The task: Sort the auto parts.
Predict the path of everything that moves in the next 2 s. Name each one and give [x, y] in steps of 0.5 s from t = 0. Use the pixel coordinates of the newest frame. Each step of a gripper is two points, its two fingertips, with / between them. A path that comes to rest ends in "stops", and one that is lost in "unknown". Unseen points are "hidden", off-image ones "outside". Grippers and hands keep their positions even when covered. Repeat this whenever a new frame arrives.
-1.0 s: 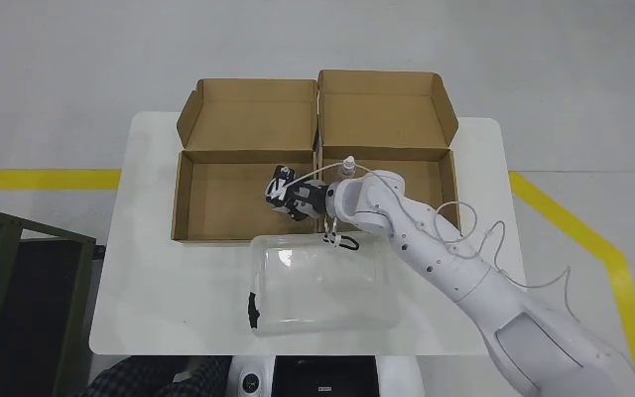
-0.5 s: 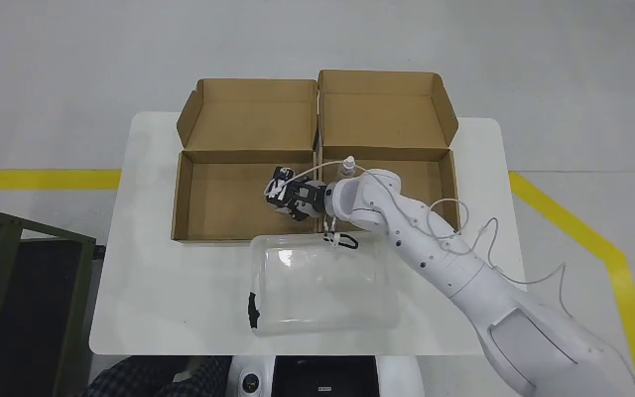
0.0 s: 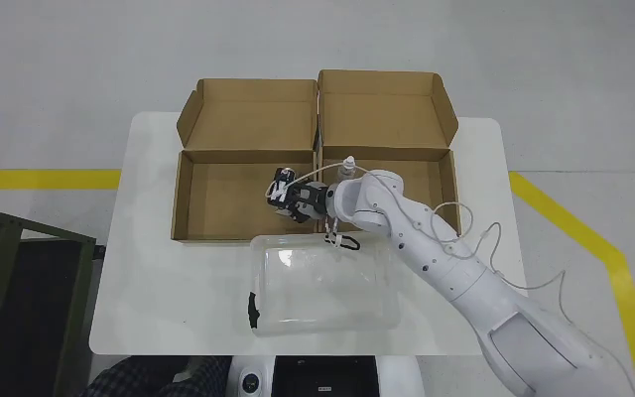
robot's right gripper: [277, 215]/[286, 185] [268, 217]/[281, 172] [300, 218]/[325, 164] [357, 225]/[402, 169] [407, 232]/[462, 188]

